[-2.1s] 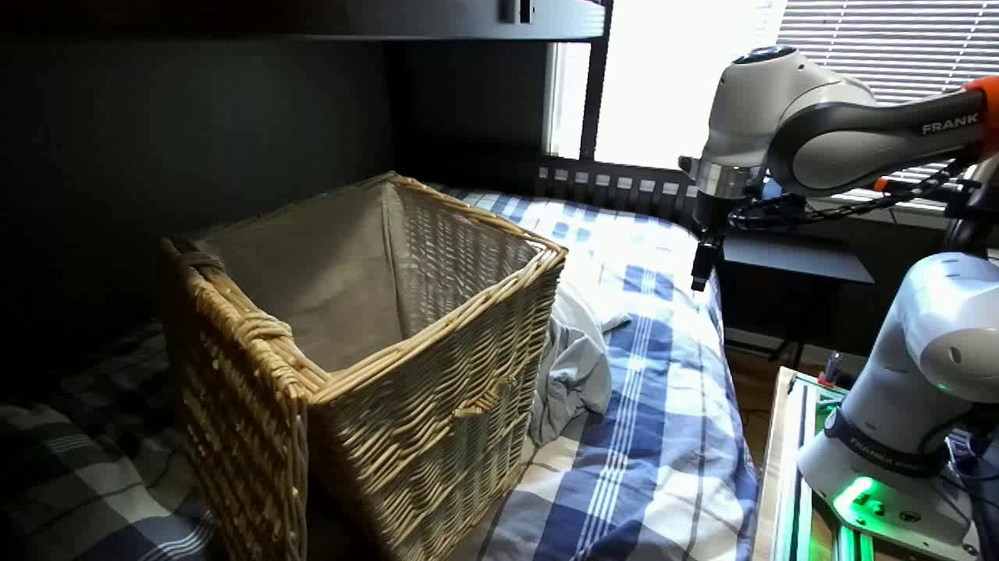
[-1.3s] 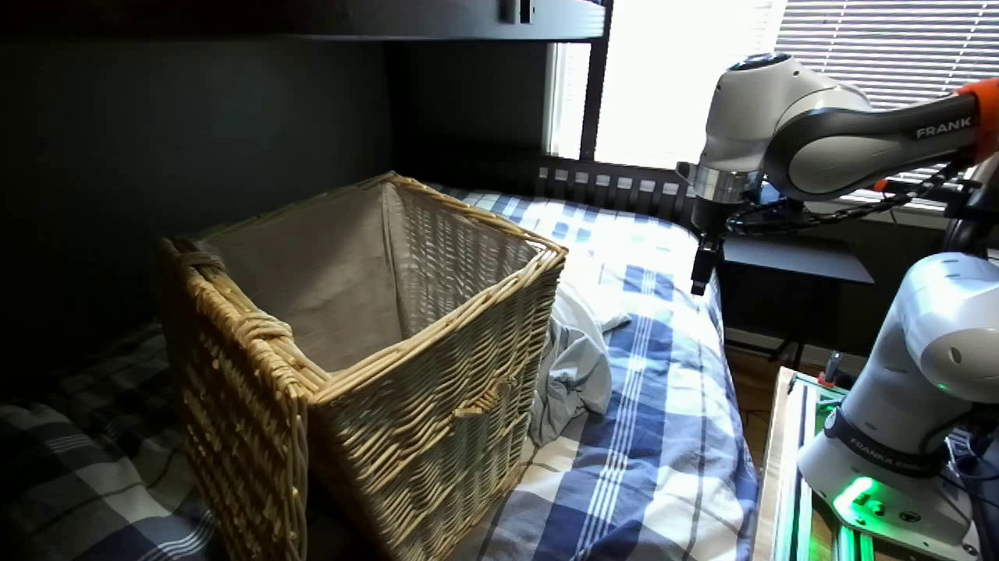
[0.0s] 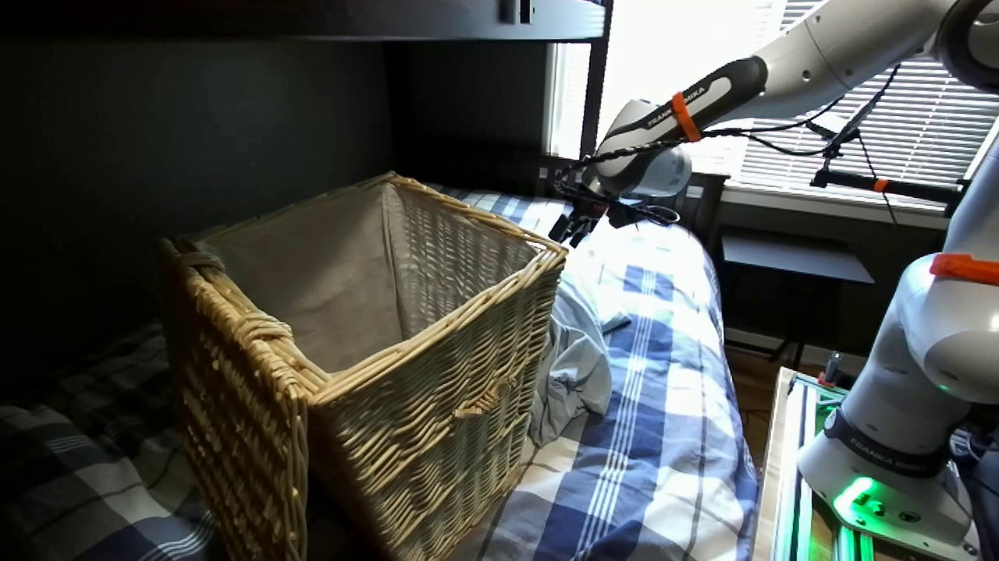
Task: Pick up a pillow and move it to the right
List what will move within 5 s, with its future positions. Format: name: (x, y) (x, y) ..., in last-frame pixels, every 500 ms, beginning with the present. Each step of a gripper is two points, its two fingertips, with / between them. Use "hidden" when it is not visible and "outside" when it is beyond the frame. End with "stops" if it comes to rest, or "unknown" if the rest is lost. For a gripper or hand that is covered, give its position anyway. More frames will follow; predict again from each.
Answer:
gripper: (572, 247)/(552, 255) (560, 249)/(539, 256) (549, 243)/(527, 249) (536, 250)/(515, 259) (529, 265)/(518, 270) (523, 269)/(523, 269) (513, 253)/(513, 253) (498, 199)/(497, 199) (508, 126)/(507, 125) (534, 176)/(522, 177) (534, 217)/(511, 229)

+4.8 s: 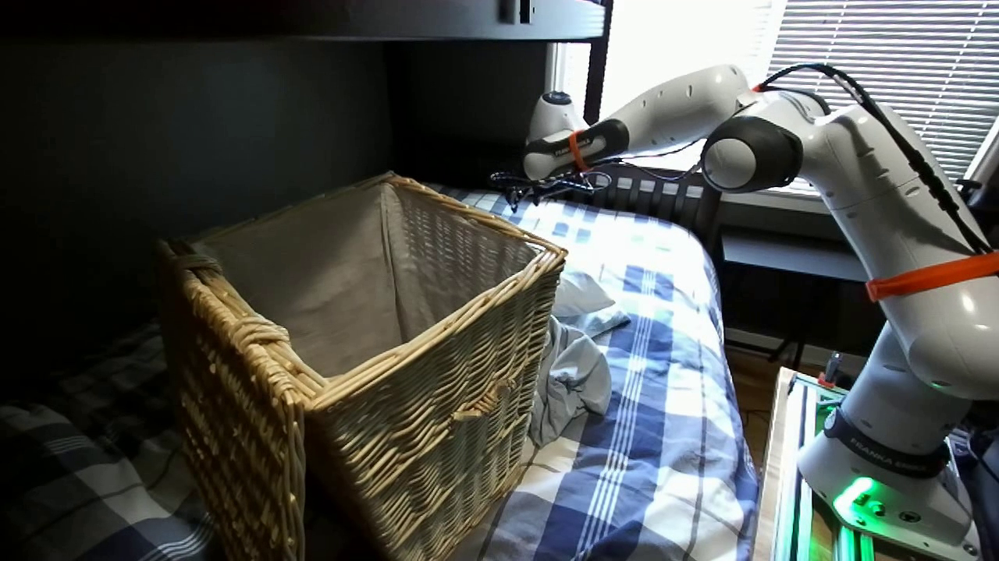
white pillow: (518, 282) (518, 282) (518, 282) (518, 282) (518, 282) (518, 282) (518, 282) (518, 282) (518, 282) (516, 281) (499, 261)
gripper: (535, 203)/(516, 209) (528, 228)/(510, 245) (528, 228)/(514, 248) (507, 237)/(501, 261) (509, 263)/(515, 289) (517, 284)/(527, 312) (508, 278)/(518, 307) (507, 279)/(516, 310) (507, 295)/(512, 316) (507, 294)/(508, 302) (494, 234)/(495, 240)

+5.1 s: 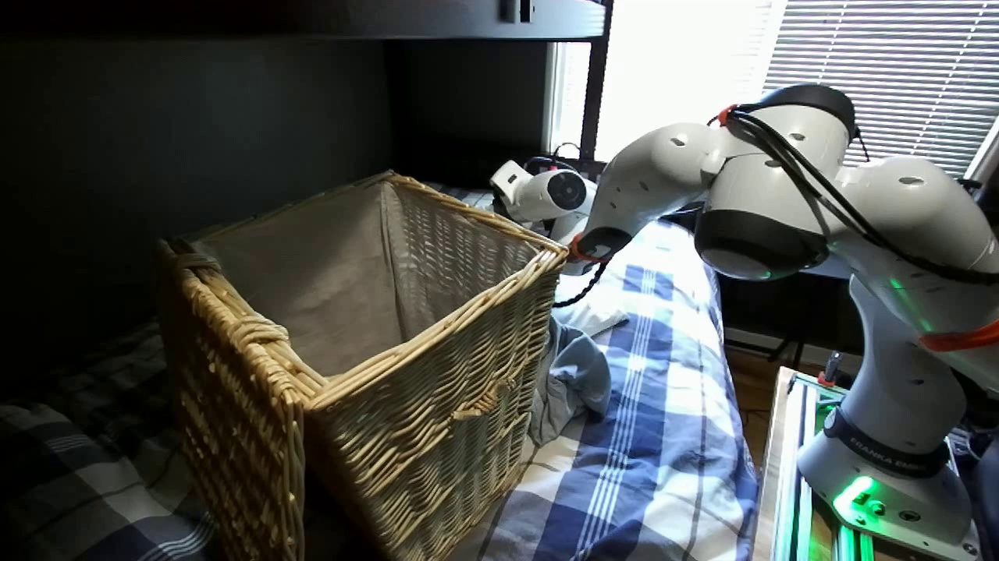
white pillow: (493, 254) (486, 243) (479, 232) (485, 206) (501, 169) (524, 150) (577, 201) (598, 217) stops
gripper: (491, 210)/(491, 216) (494, 170)/(494, 176) (491, 168)/(491, 174) (489, 152)/(489, 158) (519, 94)/(518, 100) (568, 50)/(565, 56) (593, 47)/(587, 64) (557, 120)/(556, 147) (521, 162)/(525, 190) (512, 148)/(517, 177) (508, 143)/(511, 172)

